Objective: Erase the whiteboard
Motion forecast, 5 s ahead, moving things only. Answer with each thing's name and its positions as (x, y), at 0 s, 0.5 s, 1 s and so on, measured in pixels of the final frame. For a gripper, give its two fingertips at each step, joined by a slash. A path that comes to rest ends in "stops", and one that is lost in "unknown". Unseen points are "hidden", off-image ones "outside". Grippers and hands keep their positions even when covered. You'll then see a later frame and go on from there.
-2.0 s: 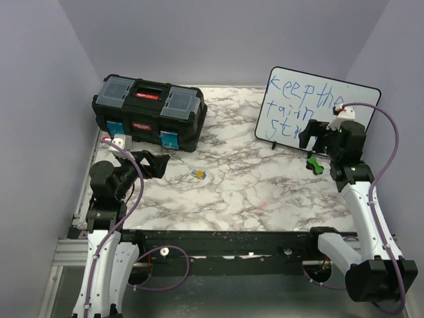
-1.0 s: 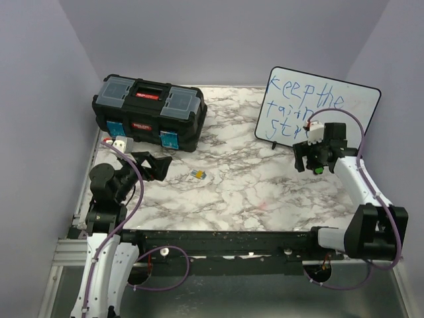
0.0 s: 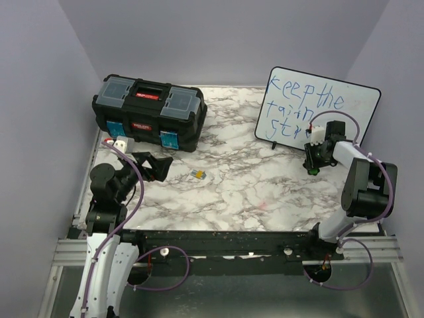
green and black eraser: (311, 167) (273, 169) (236, 174) stops
whiteboard with blue writing: (317, 114) (317, 114) (317, 114) (317, 114) (317, 114) (317, 114) (317, 114) (317, 114) (313, 113) (303, 109) (293, 105)
black whiteboard stand: (293, 144) (293, 144) (293, 144) (293, 144) (293, 144) (293, 144) (293, 144) (293, 144) (290, 141) (278, 134) (268, 128)
robot's left gripper: (151, 152)/(172, 157) (154, 153)/(174, 158) (160, 157)/(178, 160) (170, 164)/(186, 167) (174, 168)/(189, 171) stops
robot's right gripper: (308, 167)/(314, 166) (268, 168)/(270, 167) (234, 176)/(237, 173) (250, 161)/(262, 151) (351, 153)/(356, 153) (370, 154)/(372, 154) (372, 149)/(373, 149) (366, 147)/(367, 147) (358, 145)/(359, 145) (344, 148)/(345, 148) (328, 145)/(329, 145)

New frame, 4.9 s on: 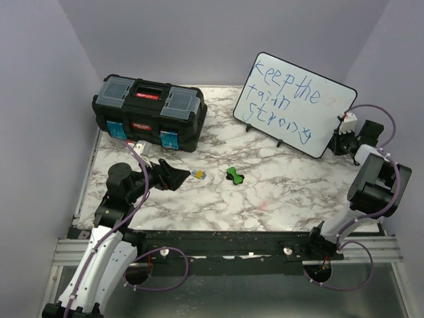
green and black eraser: (235, 176) (235, 176) (235, 176) (235, 176) (235, 176) (235, 176) (235, 178) (231, 188) (227, 196) stops
robot's left gripper: (175, 168)/(190, 171) (184, 173)/(199, 176) (224, 168)/(244, 163) (229, 180)/(245, 171) (228, 181)/(238, 172) (230, 181)/(235, 177) (234, 174)/(236, 174) (237, 187)/(239, 188) (218, 191)/(229, 199) (218, 193)/(230, 202) (221, 199)/(230, 207)
robot's right gripper: (328, 145)/(329, 145) (338, 152)/(340, 152) (330, 157)/(336, 156) (320, 157)/(326, 156) (319, 158)/(324, 157) (318, 158)/(324, 157) (313, 162)/(318, 160) (284, 171)/(288, 165) (284, 167)/(289, 162) stops

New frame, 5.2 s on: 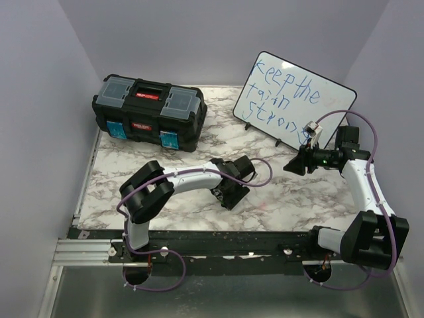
green and black eraser: (231, 197) (232, 197) (230, 197) (230, 197) (232, 195) (232, 195) (232, 195) (231, 195) (230, 195) (226, 194) (214, 194)
robot's left gripper: (221, 199)/(230, 209) (221, 199)/(227, 203) (223, 193)/(232, 200) (228, 194)/(235, 200) (230, 191)/(236, 198) (232, 189)/(239, 196) (229, 189)/(236, 195) (231, 193)/(235, 197) (233, 195)/(233, 195) (227, 195)/(227, 195) (214, 194)/(214, 194)

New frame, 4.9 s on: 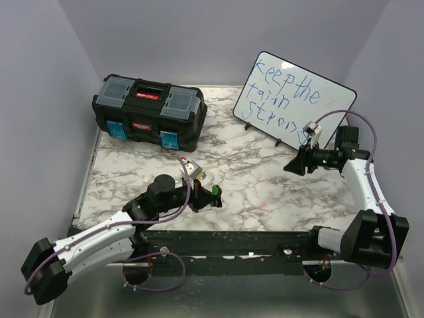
green and black eraser: (216, 196) (207, 184) (197, 162) (197, 175) (195, 180) (194, 179) stops
whiteboard with blue writing: (293, 105) (293, 105) (293, 105) (293, 105) (293, 105) (293, 105) (293, 105) (293, 105) (293, 101) (301, 91) (290, 93)
robot's left gripper: (217, 197)/(217, 197) (208, 184)/(208, 184) (197, 162)/(197, 162) (198, 172)/(198, 172) (195, 178)/(195, 179) (194, 178)/(195, 178) stops
robot's right gripper: (284, 167)/(290, 162) (290, 150)/(297, 146) (321, 134)/(329, 133) (322, 135)/(332, 135) (325, 132)/(338, 134) (329, 127)/(341, 130) (326, 125)/(333, 126) (323, 123)/(326, 123) (322, 118)/(323, 118) (331, 100)/(331, 100) (324, 99)/(324, 99)

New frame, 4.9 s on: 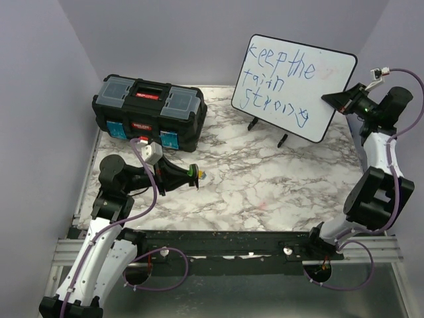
green and black eraser: (194, 176) (192, 174) (194, 175) (198, 170) (202, 159) (207, 147) (212, 131) (218, 113) (222, 107) (224, 101) (220, 114)
whiteboard with blue writing: (292, 87) (282, 117) (272, 133) (266, 138) (266, 141) (270, 142) stops
robot's left gripper: (194, 175)/(194, 176) (192, 172)/(192, 172) (193, 174)/(194, 174) (200, 171)/(200, 171) (203, 159)/(203, 159) (204, 151)/(205, 151) (211, 131)/(211, 131) (216, 113)/(216, 113) (221, 107)/(221, 107) (222, 105)/(222, 105) (220, 113)/(220, 114)
robot's right gripper: (324, 96)/(324, 96) (313, 128)/(313, 128) (307, 144)/(307, 143) (303, 157)/(303, 157) (302, 163)/(302, 162) (311, 165)/(311, 165) (309, 164)/(309, 164) stops

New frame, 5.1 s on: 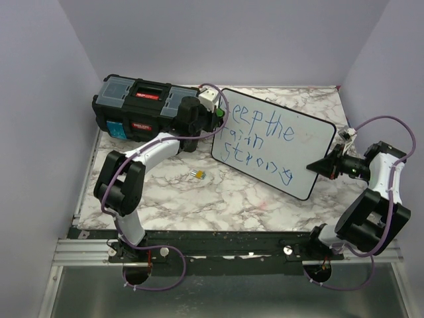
green and black eraser: (219, 117) (223, 96) (223, 103) (222, 113) (227, 92) (225, 101) (225, 102) (224, 107) (226, 108) (221, 122) (231, 92)
robot's left gripper: (219, 118)/(219, 118) (222, 97)/(222, 97) (222, 104)/(222, 104) (223, 109)/(223, 109) (226, 96)/(226, 96) (222, 108)/(222, 108) (221, 96)/(221, 96) (221, 116)/(221, 116) (227, 92)/(227, 92) (220, 123)/(220, 124) (230, 94)/(230, 94)

